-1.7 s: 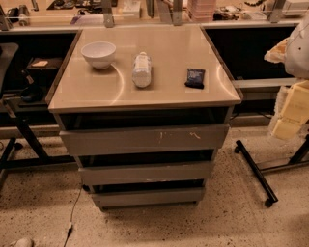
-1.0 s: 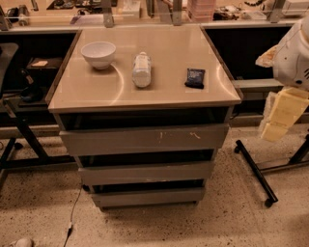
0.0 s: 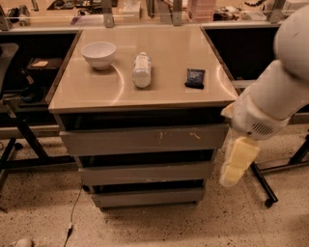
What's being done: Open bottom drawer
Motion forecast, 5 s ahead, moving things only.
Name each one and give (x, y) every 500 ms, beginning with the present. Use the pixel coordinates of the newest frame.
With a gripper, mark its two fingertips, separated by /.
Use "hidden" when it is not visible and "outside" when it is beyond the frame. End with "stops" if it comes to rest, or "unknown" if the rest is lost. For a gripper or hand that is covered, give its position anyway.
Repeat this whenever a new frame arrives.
robot gripper with yellow fingers: (226, 183)/(223, 113) (201, 204)/(201, 136) (187, 214)/(189, 150) (175, 221)/(180, 162) (165, 227)/(172, 176) (161, 230)/(168, 184) (159, 231)/(167, 187) (158, 230)/(167, 191) (160, 229)/(169, 191) (160, 227)/(170, 191) (159, 224)/(169, 191)

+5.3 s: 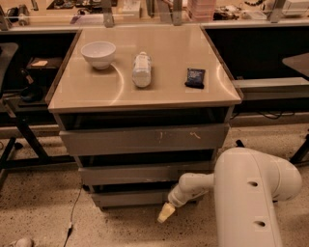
grey bottom drawer: (148, 195) (148, 195) (148, 195) (148, 195) (148, 196) (148, 199) (148, 202) (149, 206) (150, 212) (150, 218) (151, 220)
robot gripper with yellow fingers: (160, 221)/(170, 189) (162, 219)/(172, 187) (163, 218)/(172, 187) (161, 218)/(171, 188) (162, 220)/(171, 190) (163, 223)/(172, 192) (164, 226)/(173, 195) (167, 237)/(176, 205) (171, 244)/(178, 215) (174, 245)/(181, 225) (176, 245)/(182, 230)

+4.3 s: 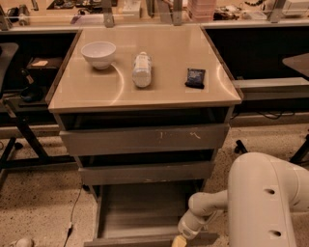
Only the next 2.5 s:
grey bottom drawer: (150, 217) (151, 219) (151, 222) stops
robot gripper with yellow fingers: (174, 245)/(180, 223) (176, 245)/(182, 228) (177, 245)/(183, 234) (178, 245)/(184, 237) (186, 245)/(194, 234) outside

